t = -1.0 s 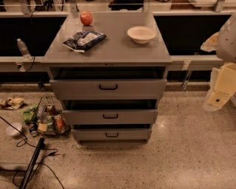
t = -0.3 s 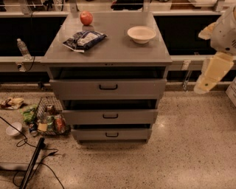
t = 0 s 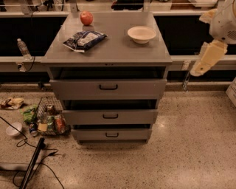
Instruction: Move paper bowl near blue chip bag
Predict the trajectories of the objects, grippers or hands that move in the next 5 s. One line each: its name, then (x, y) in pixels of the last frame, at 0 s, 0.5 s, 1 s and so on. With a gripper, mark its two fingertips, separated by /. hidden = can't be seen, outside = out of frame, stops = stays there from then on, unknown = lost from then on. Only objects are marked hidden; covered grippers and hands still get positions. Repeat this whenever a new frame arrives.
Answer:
robot gripper: (200, 19)/(195, 74) (198, 5)/(188, 59) (194, 0)/(184, 55) (186, 4)/(179, 55) (181, 3)/(176, 54) (175, 2)/(173, 52) (170, 0)/(170, 49) (162, 12)/(165, 42) (157, 21)/(161, 36) (155, 17)/(162, 44) (153, 22)/(159, 44)

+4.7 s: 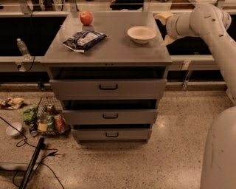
white paper bowl: (142, 35) (142, 35) (142, 35) (140, 34) (136, 35) (128, 38) (116, 44) (108, 44) (101, 45) stops
robot gripper: (155, 17)/(162, 45) (152, 24)/(157, 44) (150, 30)/(153, 45) (147, 33)/(149, 42) (142, 36)/(145, 42) (135, 40)/(138, 45) (125, 44)/(129, 50) (118, 44)/(122, 50) (111, 45)/(114, 51) (109, 35)/(117, 49) (113, 18)/(125, 43)

